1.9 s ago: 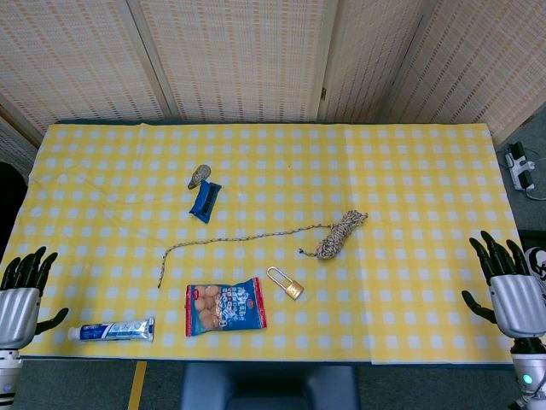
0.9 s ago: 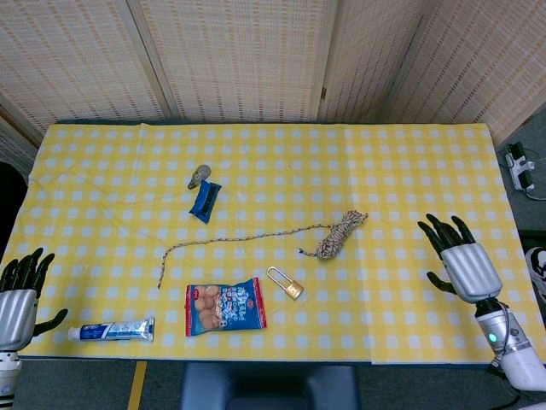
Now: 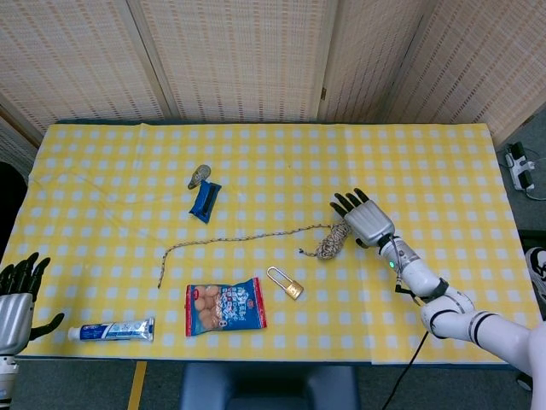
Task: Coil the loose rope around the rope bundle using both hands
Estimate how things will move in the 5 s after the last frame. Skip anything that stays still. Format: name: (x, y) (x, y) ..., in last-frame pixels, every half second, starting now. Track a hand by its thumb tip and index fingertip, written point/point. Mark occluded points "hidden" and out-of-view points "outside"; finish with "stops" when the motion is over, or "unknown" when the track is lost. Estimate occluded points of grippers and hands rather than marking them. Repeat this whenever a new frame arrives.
left robot hand: (63, 314)/(49, 258) (64, 315)/(50, 259) (65, 314)/(52, 259) (89, 292)/(86, 240) (139, 271)/(140, 237) (158, 269)/(162, 233) (160, 270)/(163, 232) (165, 272)/(167, 234) (164, 269)/(165, 238) (163, 263)/(163, 245) (162, 259)/(162, 249)
right robot hand: (357, 240)/(331, 203) (345, 241)/(323, 213) (342, 239)/(327, 217) (344, 237)/(330, 219) (339, 237)/(327, 218) (338, 239)/(326, 219) (339, 238)/(327, 219) (340, 238)/(329, 219) stops

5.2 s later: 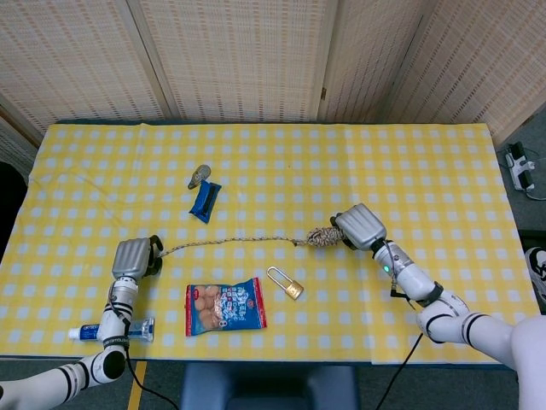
speckled rope bundle: (311, 237) (312, 237) (312, 235) (308, 236) (297, 247) (282, 258) (260, 264) (246, 246) (251, 219) (274, 197) (276, 209)
left robot hand: (161, 259)/(162, 249) (162, 258)/(162, 250) (163, 255)/(163, 248) (160, 244)/(160, 237) (165, 229)/(166, 223) (186, 216)/(187, 209) (219, 215)/(221, 207) (233, 236)/(235, 228) (220, 265)/(223, 258) (177, 262)/(180, 255) (150, 250)/(152, 243)
right robot hand: (343, 239)/(331, 220) (344, 239)/(333, 220) (344, 237)/(333, 219) (338, 239)/(329, 218) (326, 253)/(316, 230) (305, 268)/(294, 246) (274, 274)/(265, 251) (255, 258)/(251, 233) (258, 236)/(260, 206) (275, 212)/(286, 183) (279, 226)/(288, 193)

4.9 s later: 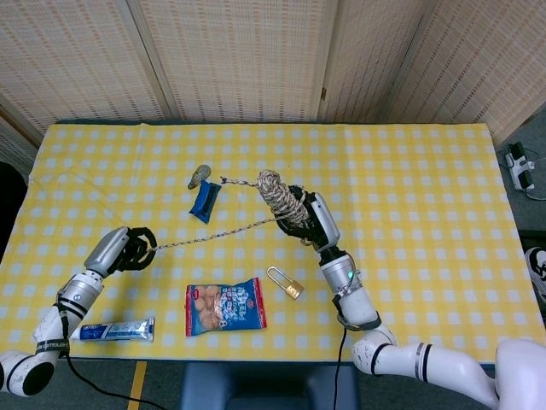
speckled rope bundle: (276, 205) (274, 225) (261, 247) (239, 262) (234, 263) (234, 245) (240, 224) (252, 214) (258, 219) (261, 223) (276, 218)
left robot hand: (153, 252)/(154, 245) (139, 241)/(140, 234) (153, 225)/(154, 219) (185, 217)/(187, 211) (219, 231)/(221, 225) (225, 257)/(228, 251) (219, 272)/(223, 267) (196, 262)/(199, 256) (181, 251)/(183, 245) (180, 249)/(185, 243) (151, 249)/(153, 212)
right robot hand: (278, 222)/(288, 189) (282, 242)/(286, 208) (275, 265)/(271, 230) (255, 279)/(249, 249) (242, 279)/(239, 251) (237, 264)/(240, 236) (239, 245)/(247, 215) (251, 232)/(259, 202) (259, 237)/(265, 205) (264, 242)/(267, 209) (275, 235)/(279, 204)

